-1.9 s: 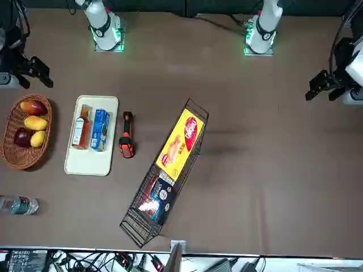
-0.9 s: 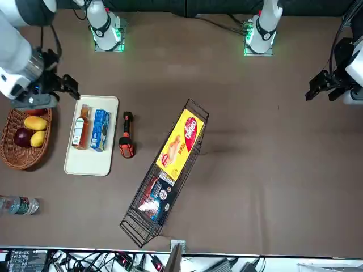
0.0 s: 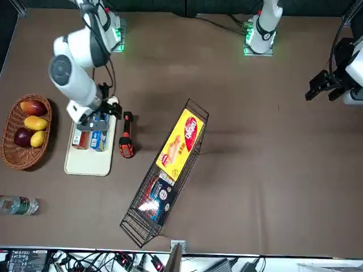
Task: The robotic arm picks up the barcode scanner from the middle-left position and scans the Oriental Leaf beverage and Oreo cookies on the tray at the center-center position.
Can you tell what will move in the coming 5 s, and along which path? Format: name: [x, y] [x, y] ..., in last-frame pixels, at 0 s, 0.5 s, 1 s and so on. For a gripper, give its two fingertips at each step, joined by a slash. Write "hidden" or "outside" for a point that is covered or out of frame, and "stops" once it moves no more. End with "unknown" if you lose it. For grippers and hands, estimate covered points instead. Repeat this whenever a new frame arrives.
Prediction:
red and black barcode scanner: [126, 137] [126, 137] [126, 137] [126, 137] [126, 137] [126, 136] [123, 134] [112, 130] [98, 126] [87, 123] [87, 124]
left gripper: [120, 118]/[105, 120] [132, 126]/[119, 128] [134, 129]/[121, 130] [135, 132]/[121, 133] [134, 134]/[122, 135] [131, 135]/[124, 135] [127, 132]/[120, 132] [116, 127]/[109, 127] [102, 123]/[95, 123] [91, 120]/[83, 120] [91, 121]/[83, 121]

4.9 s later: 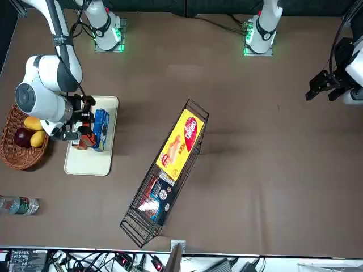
red and black barcode scanner: [87, 124] [86, 126] [83, 121] [76, 123] [70, 126] [73, 128] [95, 130] [115, 133] [122, 136] stops
left gripper: [91, 121]/[83, 121] [90, 123]/[82, 123] [87, 118]/[79, 118] [80, 120]/[72, 120] [74, 122]/[65, 122] [76, 124]/[68, 124] [98, 127]/[91, 127] [119, 130]/[112, 130] [126, 134]/[119, 134] [128, 135]/[121, 135] [126, 135]/[116, 135]

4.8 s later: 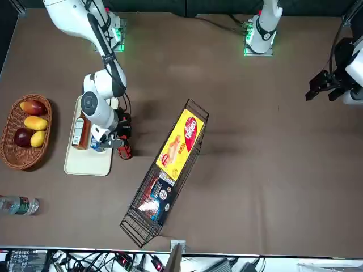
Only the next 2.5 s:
left gripper: [129, 135]/[121, 135] [120, 135]/[107, 134] [109, 132]/[91, 131] [84, 117]/[62, 116] [66, 111]/[43, 111] [61, 109]/[39, 109]

